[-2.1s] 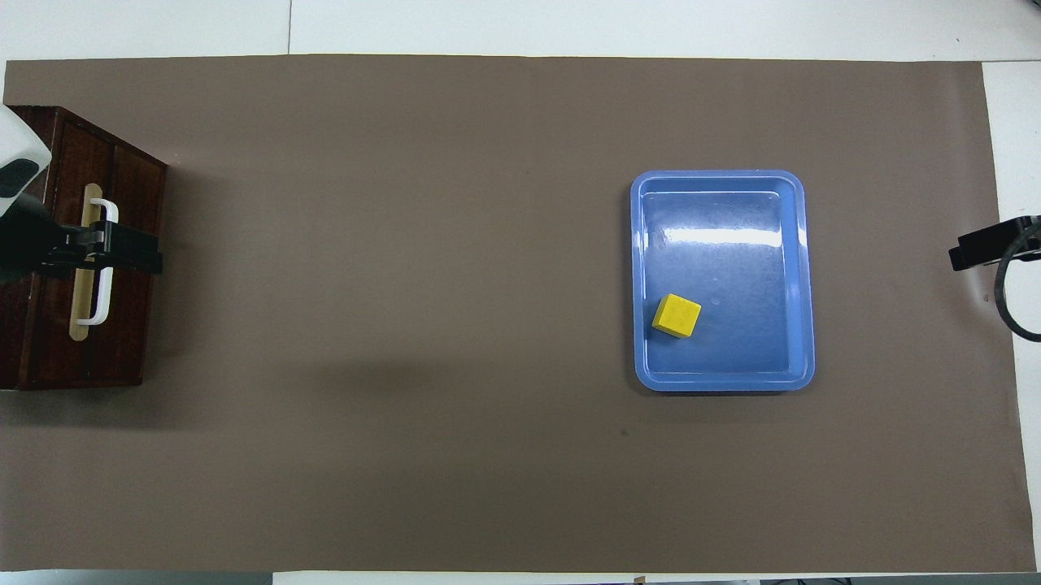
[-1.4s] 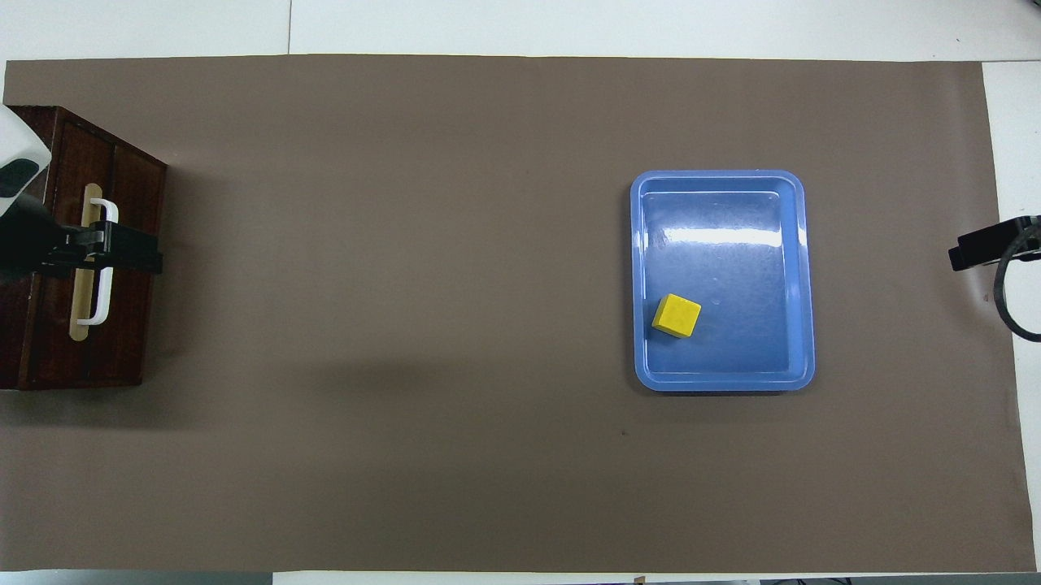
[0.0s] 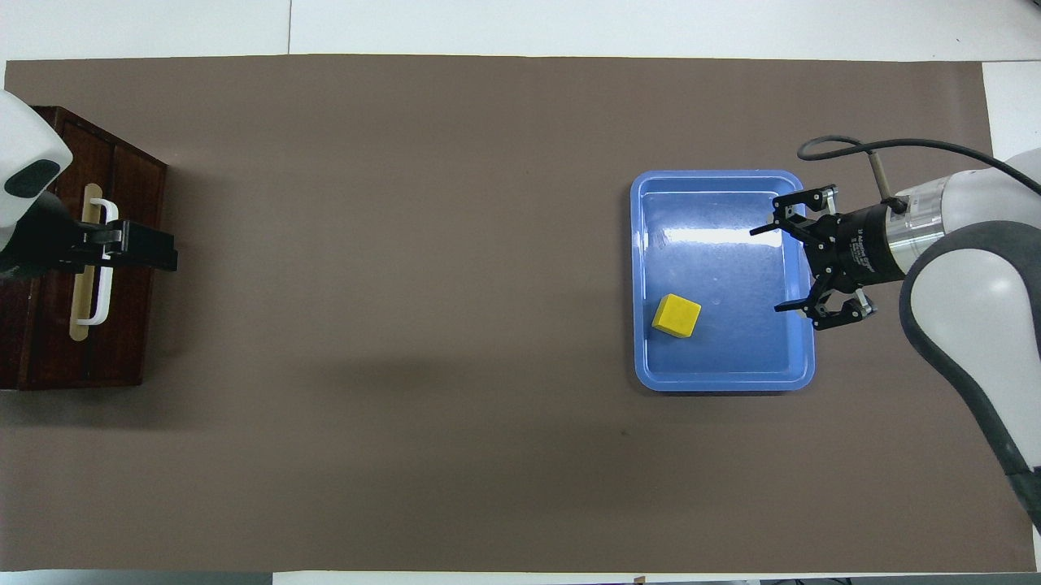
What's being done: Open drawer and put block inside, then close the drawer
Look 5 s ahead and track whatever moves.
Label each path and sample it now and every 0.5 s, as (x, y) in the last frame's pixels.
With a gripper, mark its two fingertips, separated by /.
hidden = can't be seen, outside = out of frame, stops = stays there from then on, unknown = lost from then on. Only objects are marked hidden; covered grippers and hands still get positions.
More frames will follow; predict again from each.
yellow block: (677, 315) (677, 315) (677, 315) (677, 315) (677, 315) (677, 315) (676, 316) (673, 308) (666, 289) (656, 273) (638, 259)
wooden drawer with white handle: (32, 255) (32, 255) (32, 255) (32, 255) (32, 255) (32, 255) (32, 255) (32, 255) (34, 255) (40, 255) (61, 255)
robot's left gripper: (173, 261)/(88, 264) (180, 263)/(90, 258) (187, 263)/(100, 245) (198, 269)/(120, 251) (182, 268)/(106, 250) (185, 263)/(113, 245) (178, 255)/(105, 238) (174, 253)/(100, 238) (182, 256)/(110, 240) (197, 253)/(126, 238) (221, 252)/(151, 237)
robot's right gripper: (780, 302)/(756, 233) (699, 295)/(705, 232) (685, 327)/(695, 266) (688, 352)/(699, 293) (681, 351)/(695, 294) (676, 351)/(689, 295) (676, 347)/(690, 292) (674, 328)/(682, 295) (670, 303)/(678, 269) (659, 292)/(660, 254) (652, 279)/(647, 237)

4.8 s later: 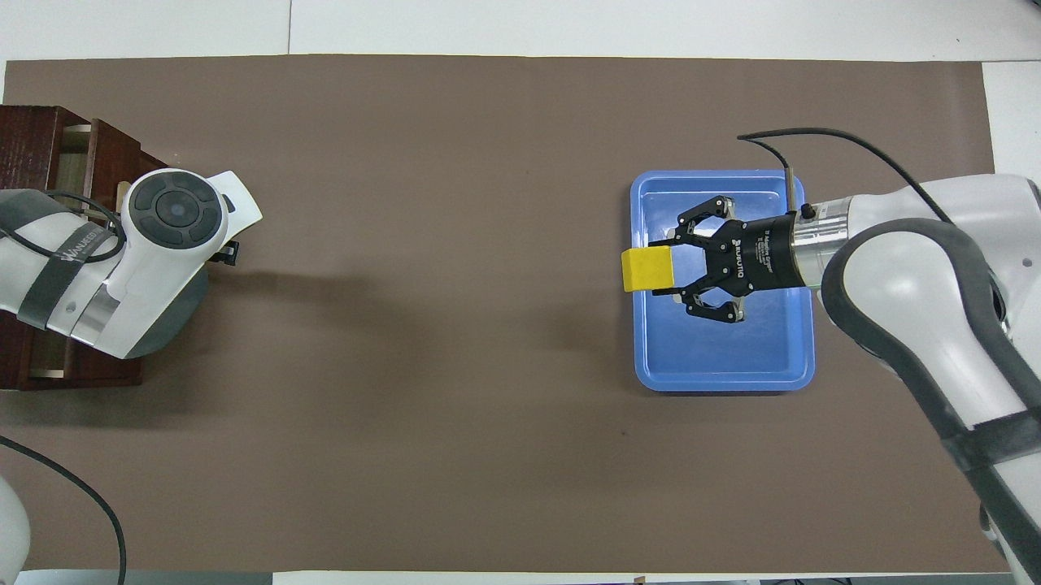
yellow block: (647, 268) (621, 243) (587, 252) (579, 253) (581, 252) (582, 250) (582, 250) (570, 256) (550, 259) (512, 265) (503, 264)
wooden drawer with white handle: (52, 255) (79, 255) (100, 256) (109, 257) stops
robot's left gripper: (213, 252)/(143, 237) (240, 255)/(172, 239) (263, 264)/(197, 247) (266, 264)/(200, 246) (269, 264)/(203, 246) (275, 258)/(207, 241) (309, 246)/(233, 238) (389, 235)/(318, 256) (426, 193)/(387, 256) (428, 175)/(426, 249) (445, 185)/(447, 259)
robot's right gripper: (655, 289)/(651, 248) (631, 267)/(628, 222) (586, 276)/(582, 231) (587, 275)/(583, 231) (589, 274)/(585, 229) (591, 274)/(587, 229) (591, 274)/(587, 229) (574, 280)/(570, 236) (560, 282)/(556, 236) (522, 288)/(520, 243) (503, 290)/(501, 244)

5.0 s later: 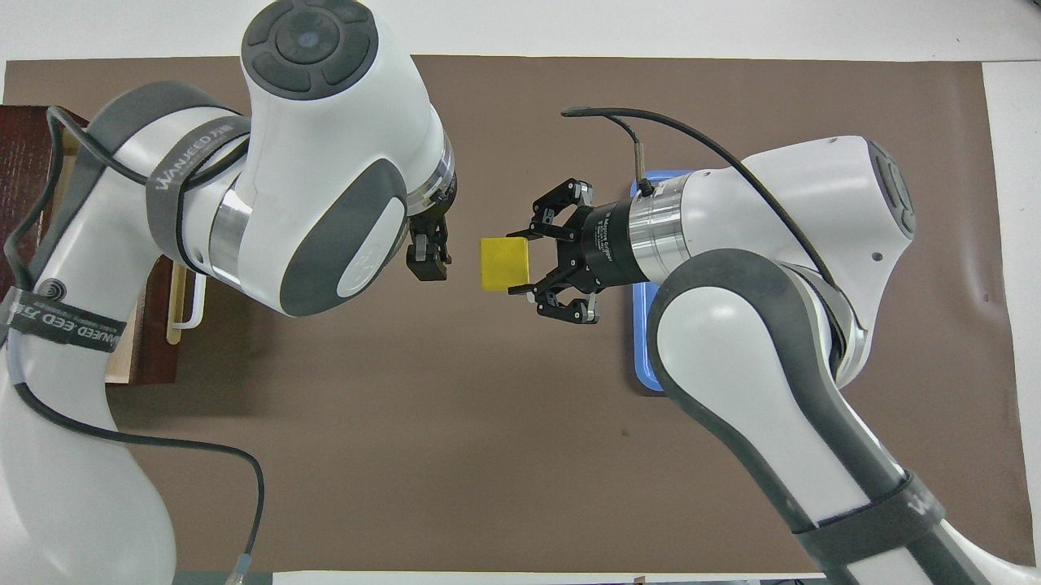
yellow block: (504, 263) (488, 268) (481, 260) (480, 251) (480, 250) (480, 250) (480, 250) (479, 251) (479, 253) (468, 249) (331, 225)
robot's left gripper: (444, 184)/(445, 258) (450, 191)/(451, 264) (449, 212)/(449, 284) (460, 222)/(460, 294) (455, 220)/(455, 296) (459, 222)/(458, 298) (464, 227)/(463, 295) (464, 231)/(464, 277) (467, 231)/(467, 277) (457, 227)/(456, 272) (318, 192)/(311, 236)
robot's right gripper: (506, 289)/(504, 243) (494, 292)/(493, 247) (493, 280)/(491, 234) (491, 274)/(489, 228) (491, 273)/(489, 228) (490, 273)/(489, 228) (490, 274)/(488, 229) (489, 277)/(488, 231) (493, 284)/(493, 210) (538, 260)/(538, 179) (707, 224)/(691, 141)

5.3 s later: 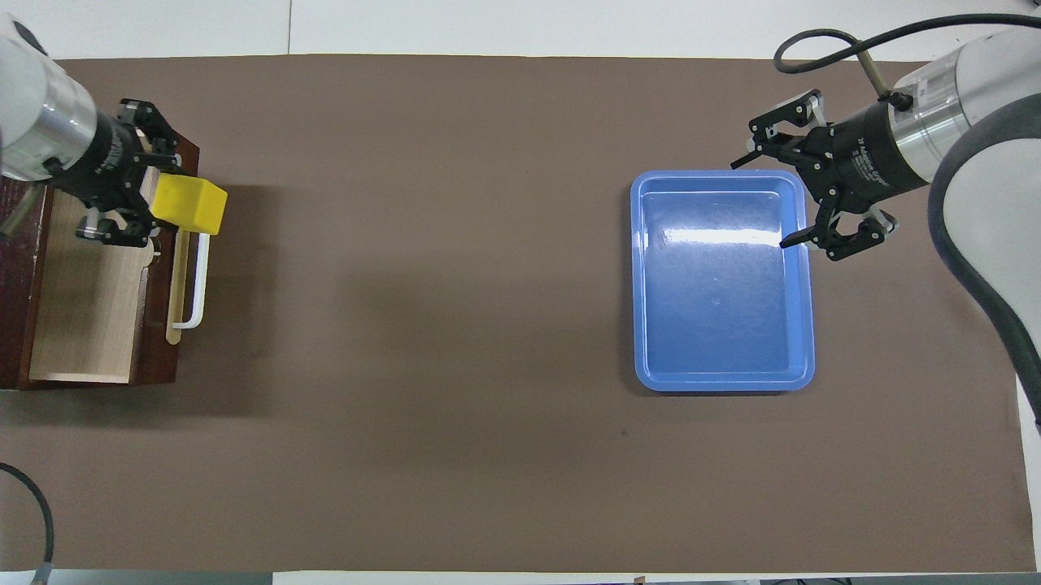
yellow block: (189, 203) (92, 216) (91, 231) (91, 243) (100, 249) (113, 258) stops
robot's left gripper: (196, 183)/(184, 226) (86, 194)/(71, 237) (86, 211)/(74, 252) (92, 223)/(83, 263) (101, 231)/(94, 270) (115, 240)/(108, 278) (122, 243)/(114, 281) (98, 209)/(85, 277) (178, 195)/(167, 268) (207, 212)/(197, 279) (175, 213)/(166, 278)
robot's right gripper: (778, 236)/(735, 164) (901, 235)/(821, 202) (1030, 230)/(931, 234) outside/(957, 319) (1014, 290)/(924, 294) (1038, 282)/(945, 285) stops

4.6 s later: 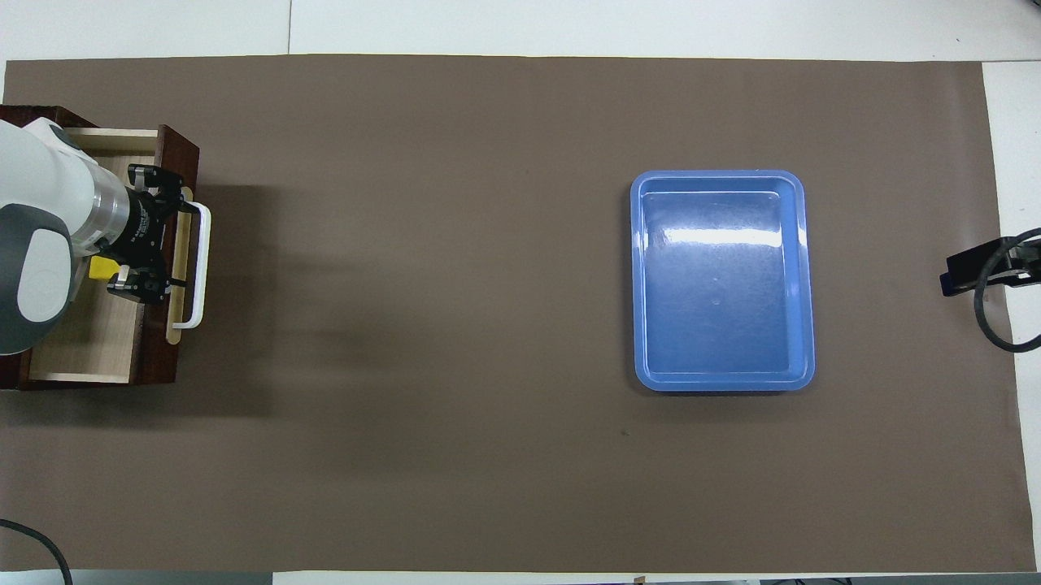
wooden drawer with white handle: (111, 257) (98, 258) (63, 257) (32, 255) stops
robot's left gripper: (194, 212)/(185, 279) (169, 212)/(161, 278) (91, 211)/(82, 278) (80, 212)/(69, 279) (101, 197)/(70, 265) (98, 200)/(41, 257) (117, 216)/(42, 250) (130, 220)/(54, 245) (136, 227)/(58, 249) (128, 236)/(48, 252) (134, 251)/(53, 261)

